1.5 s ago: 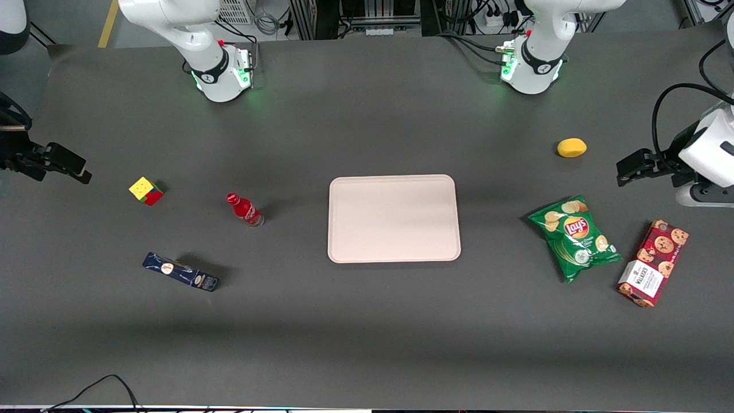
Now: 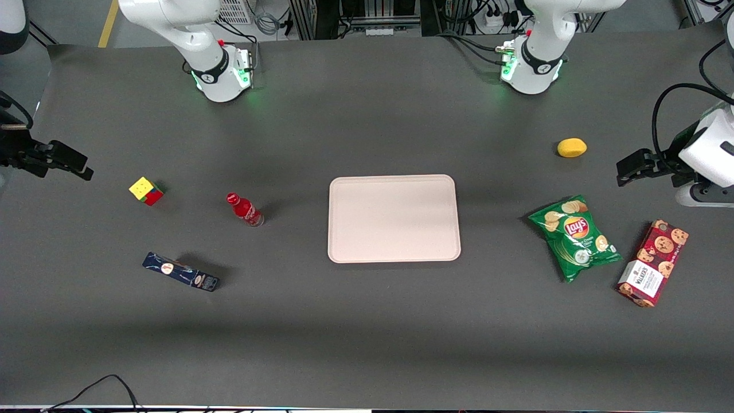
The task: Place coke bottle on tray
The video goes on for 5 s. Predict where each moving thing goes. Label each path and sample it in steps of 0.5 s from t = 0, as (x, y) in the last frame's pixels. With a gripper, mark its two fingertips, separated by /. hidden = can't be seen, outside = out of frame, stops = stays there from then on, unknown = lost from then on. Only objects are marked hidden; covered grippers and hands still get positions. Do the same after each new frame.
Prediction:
red coke bottle: (245, 210) (245, 210) (245, 210) (245, 210) (245, 210) (245, 210) (245, 210) (245, 210) (246, 211) (239, 206) (226, 189)
gripper: (48, 174)/(90, 177) (99, 165)/(143, 161) (156, 155)/(200, 144) (185, 184)/(223, 175) (205, 191)/(239, 184) (214, 203)/(247, 196) (219, 205)/(251, 199) (222, 205)/(250, 199) (232, 204)/(242, 201) (226, 200)/(237, 198) (188, 168)/(202, 165)

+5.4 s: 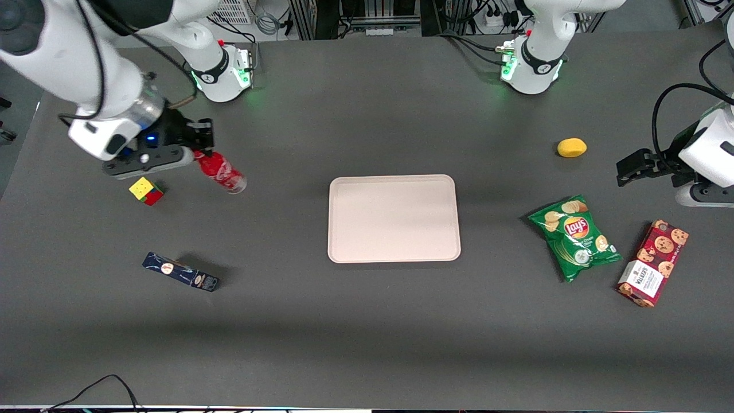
red coke bottle: (219, 171) (293, 161) (345, 168) (348, 197) (347, 200) stops
gripper: (196, 157)/(210, 154) (297, 128)/(311, 127) (335, 155)/(348, 154) (337, 186)/(349, 186) (338, 195)/(349, 195) (334, 196)/(352, 195) (323, 198)/(356, 196) (305, 190)/(342, 186) (217, 160)/(261, 154) (120, 170)/(162, 172) (64, 162)/(105, 170)

